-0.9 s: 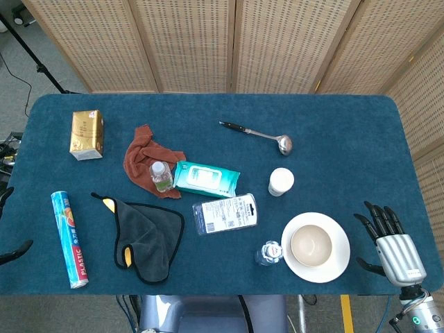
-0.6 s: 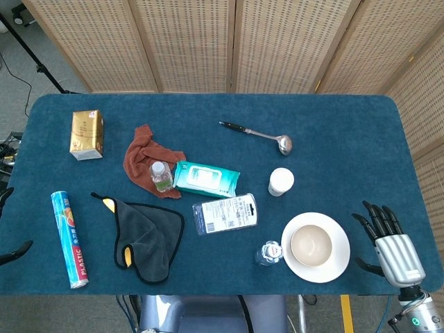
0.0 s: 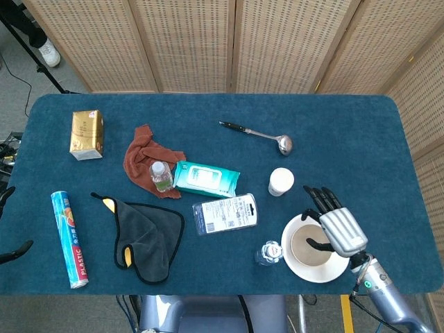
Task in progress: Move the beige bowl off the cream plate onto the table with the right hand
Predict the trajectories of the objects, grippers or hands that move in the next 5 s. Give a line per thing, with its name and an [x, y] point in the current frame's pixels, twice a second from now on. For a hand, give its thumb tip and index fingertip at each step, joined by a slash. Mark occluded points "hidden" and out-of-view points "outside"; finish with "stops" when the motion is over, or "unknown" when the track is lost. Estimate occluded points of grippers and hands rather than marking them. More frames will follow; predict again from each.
beige bowl: [311, 245] [311, 245] [311, 245] [311, 246] [311, 249] [307, 246] [307, 238] [319, 204] [338, 191] stops
right robot hand: [307, 239]/[302, 219] [291, 227]/[287, 218] [301, 230]/[297, 221] [302, 231]/[299, 224] [301, 232]/[300, 228] [299, 229]/[298, 225] [302, 220]/[301, 216] [317, 186]/[317, 183] [337, 174]/[338, 170] [335, 184]/[334, 166] [342, 188]/[339, 157]

